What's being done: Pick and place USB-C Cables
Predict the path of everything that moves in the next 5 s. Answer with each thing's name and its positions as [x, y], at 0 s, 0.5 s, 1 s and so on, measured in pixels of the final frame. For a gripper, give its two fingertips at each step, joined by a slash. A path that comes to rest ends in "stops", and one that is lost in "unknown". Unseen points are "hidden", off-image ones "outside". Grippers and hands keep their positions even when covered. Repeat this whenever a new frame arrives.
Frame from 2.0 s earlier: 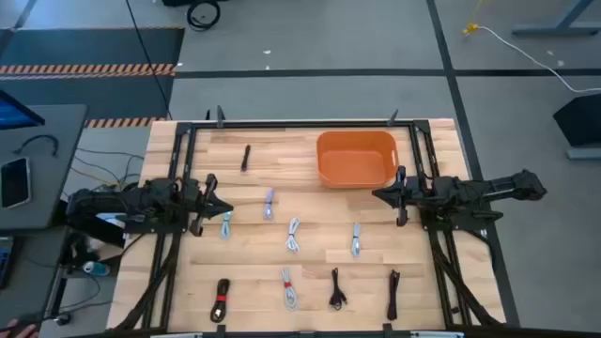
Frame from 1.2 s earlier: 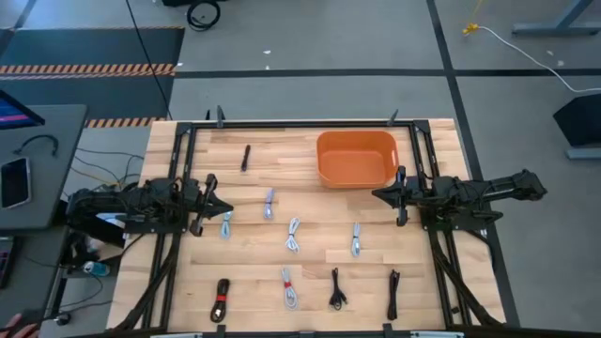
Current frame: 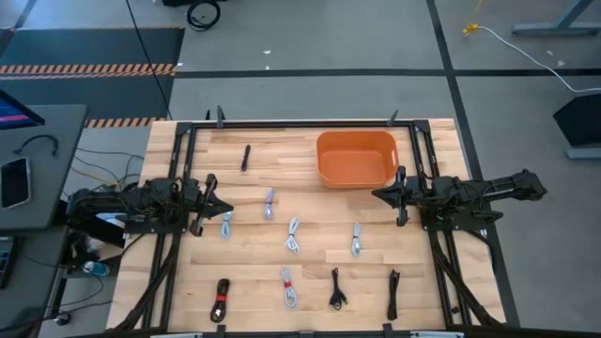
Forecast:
robot's left gripper: [234, 209]/[233, 210] [234, 206]/[234, 207] [229, 185]/[228, 186] [223, 174]/[222, 175] [225, 175]/[225, 176] [206, 156]/[203, 162] [241, 151]/[247, 160] [229, 149]/[239, 153] [233, 153]/[242, 157] [238, 151]/[250, 156] [240, 158]/[252, 163]
robot's right gripper: [372, 192]/[372, 191] [372, 192]/[372, 191] [372, 192]/[372, 191] [391, 170]/[391, 169] [415, 157]/[414, 156] [418, 157]/[418, 156] [418, 157]/[418, 156] [419, 160]/[418, 159] [419, 161]/[418, 160] [429, 163]/[424, 156] [432, 165]/[427, 157]

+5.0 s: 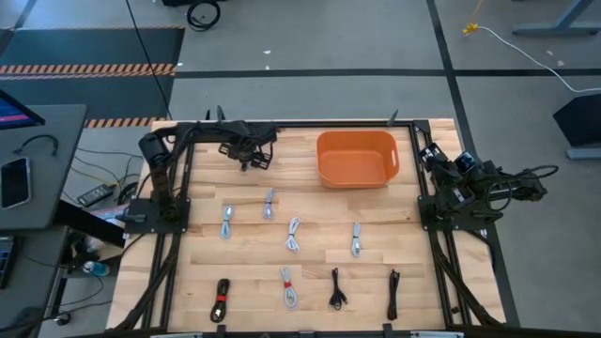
small black bundled cable: [246, 158] [250, 158] [254, 146] [268, 137] [277, 154] [286, 171] [286, 179] stops
robot's left gripper: [240, 158]/[252, 163] [248, 163]/[251, 165] [254, 147]/[254, 148] [269, 143]/[269, 143] [287, 174]/[287, 175] [288, 178]/[288, 179] stops
robot's right gripper: [432, 165]/[427, 157] [432, 166]/[427, 158] [430, 165]/[426, 159] [400, 155]/[398, 150] [340, 151]/[343, 140] [301, 164]/[302, 150] [292, 173]/[290, 158] [299, 197]/[296, 182] [299, 187]/[298, 172] [294, 178]/[293, 162] [285, 176]/[284, 161]

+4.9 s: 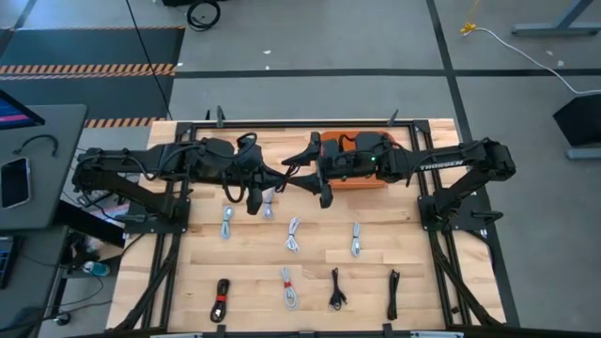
robot's left gripper: [287, 179]/[288, 179] [287, 179]/[287, 180] [292, 165]/[294, 179] stops
robot's right gripper: [285, 178]/[283, 161] [285, 173]/[285, 171] [288, 154]/[288, 153] [331, 141]/[332, 140] [353, 158]/[354, 157] [364, 158]/[365, 157] [361, 164]/[362, 163] [360, 164]/[361, 163] [355, 176]/[355, 175] [347, 175]/[347, 174] [345, 175]/[344, 172]

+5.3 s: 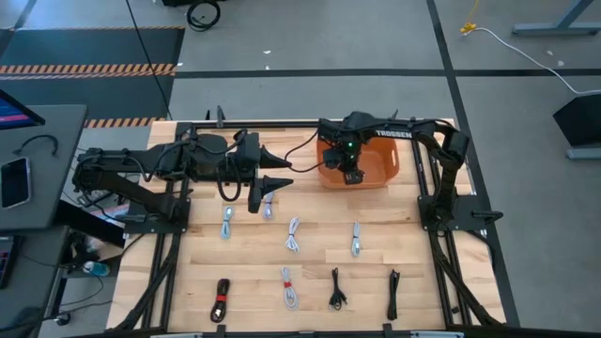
lavender bundled cable: [269, 204] [269, 204] [269, 204] [269, 204] [269, 204] [269, 204] [269, 204] hidden hidden [246, 162] [237, 155]
robot's left gripper: [292, 165]/[294, 181] [292, 165]/[294, 181] [292, 165]/[294, 181] [292, 165]/[294, 181] [248, 156]/[258, 166] [244, 186]/[256, 189] [262, 206]/[270, 208] [268, 207]/[276, 209] [268, 201]/[268, 202] [244, 162]/[245, 162] [234, 155]/[235, 156]
robot's right gripper: [343, 174]/[343, 174] [350, 181]/[349, 180] [349, 184]/[348, 180] [346, 179]/[346, 175] [335, 160]/[334, 155] [318, 120]/[318, 114] [328, 109]/[328, 102] [333, 117]/[333, 110] [345, 126]/[345, 122] [349, 163]/[349, 161] [353, 188]/[354, 182]

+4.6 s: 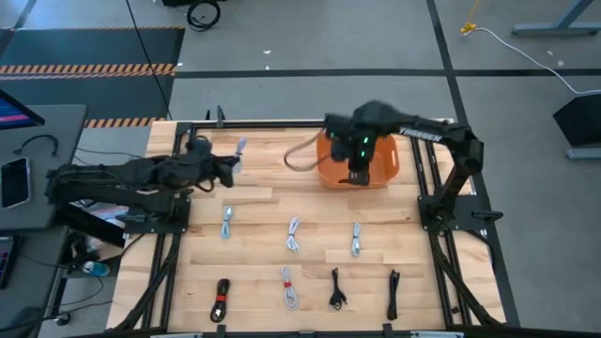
small black bundled cable: [354, 178] hidden hidden hidden hidden hidden hidden hidden hidden [306, 200] [306, 200]
lavender bundled cable: [239, 156] [236, 154] [235, 153] [235, 153] [235, 153] [235, 153] [235, 154] [236, 154] [242, 160] [255, 167] [280, 167]
orange plastic bin: [358, 159] [358, 159] [358, 159] [355, 159] [337, 159] [315, 171] [305, 180] stops
robot's left gripper: [238, 157]/[239, 157] [234, 155]/[235, 156] [235, 155]/[235, 156] [235, 155]/[235, 156] [235, 155]/[236, 155] [235, 155]/[236, 155] [235, 156]/[236, 156] [235, 156]/[236, 157] [237, 160]/[238, 160] [260, 174]/[261, 175] [295, 161]/[295, 163]
robot's right gripper: [356, 176]/[356, 173] [352, 190]/[353, 182] [348, 188]/[349, 180] [346, 187]/[346, 186] [322, 186]/[322, 186] [303, 200]/[303, 200] [300, 214]/[300, 214] [298, 211]/[298, 208] [286, 203]/[286, 197] [302, 137]/[302, 128] [359, 125]/[356, 115]

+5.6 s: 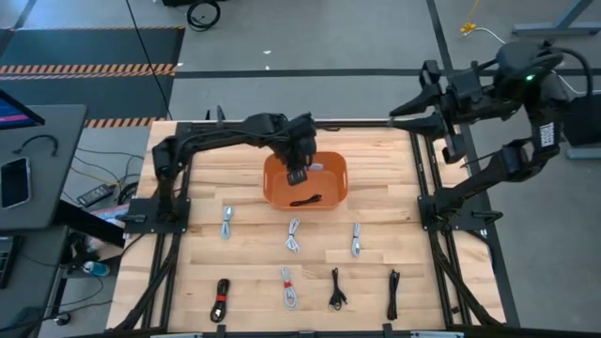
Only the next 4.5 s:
small black bundled cable: [306, 200] [306, 200] [306, 200] [309, 190] stops
lavender bundled cable: [307, 167] [301, 171] [299, 176] [301, 183] [309, 177] [311, 179] [309, 185] [310, 189] stops
robot's left gripper: [302, 167]/[303, 168] [294, 169]/[294, 170] [295, 177]/[295, 178] [297, 182]/[297, 183] [310, 174]/[310, 175] [305, 181]/[306, 182] [300, 186]/[300, 188] [304, 185]/[304, 186] stops
robot's right gripper: [394, 125]/[391, 115] [402, 114]/[400, 103] [394, 117]/[393, 107] [394, 118]/[392, 107] [394, 118]/[392, 108] [394, 121]/[392, 110] stops

